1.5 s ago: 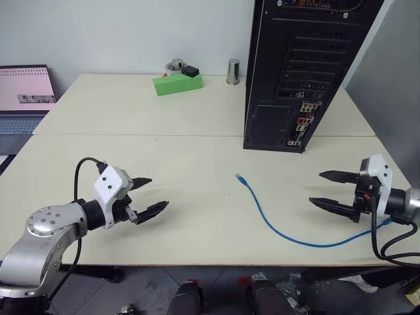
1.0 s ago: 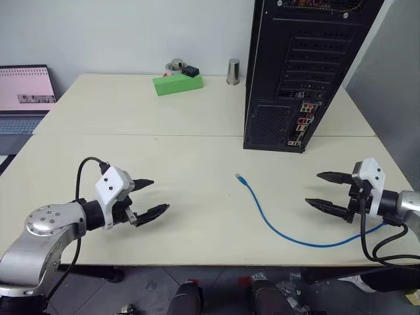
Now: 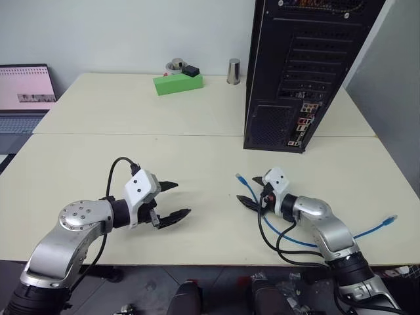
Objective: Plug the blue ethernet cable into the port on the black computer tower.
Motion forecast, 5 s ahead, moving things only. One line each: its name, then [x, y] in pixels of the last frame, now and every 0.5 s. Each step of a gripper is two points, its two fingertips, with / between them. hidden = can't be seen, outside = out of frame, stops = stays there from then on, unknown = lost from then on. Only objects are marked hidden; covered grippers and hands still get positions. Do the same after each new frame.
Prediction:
blue ethernet cable: [310, 225] [306, 224] [303, 223] [301, 222] [299, 223] [304, 224] [306, 221] [307, 220] [307, 219] [317, 215] [335, 208]
left gripper: [178, 184]/[191, 210] [188, 184]/[198, 210] [198, 183]/[204, 210] [210, 192]/[212, 216] [211, 200]/[212, 207] [219, 199]/[219, 205] [226, 190]/[224, 197] [229, 186]/[226, 194] [229, 184]/[226, 193] [234, 172]/[237, 183] [243, 154]/[256, 167]
right gripper: [252, 179]/[236, 196] [239, 187]/[231, 199] [227, 196]/[226, 202] [222, 198]/[222, 203] [221, 200]/[221, 205] [237, 195]/[236, 207] [235, 187]/[229, 203] [231, 186]/[225, 199] [229, 187]/[227, 192] [248, 173]/[246, 176] [279, 150]/[276, 153]

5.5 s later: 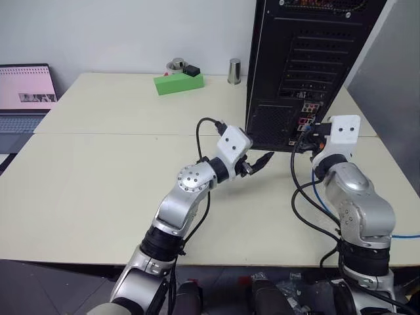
blue ethernet cable: [352, 201] [348, 199] [347, 198] [347, 198] [347, 198] [346, 198] stops
left gripper: [252, 136]/[274, 152] [248, 128]/[265, 146] stops

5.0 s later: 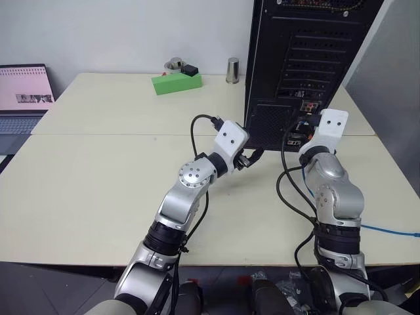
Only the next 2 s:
left gripper: [247, 129]/[264, 148] [247, 129]/[264, 148] [247, 129]/[264, 148] [244, 125]/[261, 145] [236, 131]/[251, 148]
right gripper: [304, 121]/[301, 125] [301, 120]/[298, 123] [299, 120]/[296, 123] [304, 122]/[289, 127] [316, 126]/[290, 133]

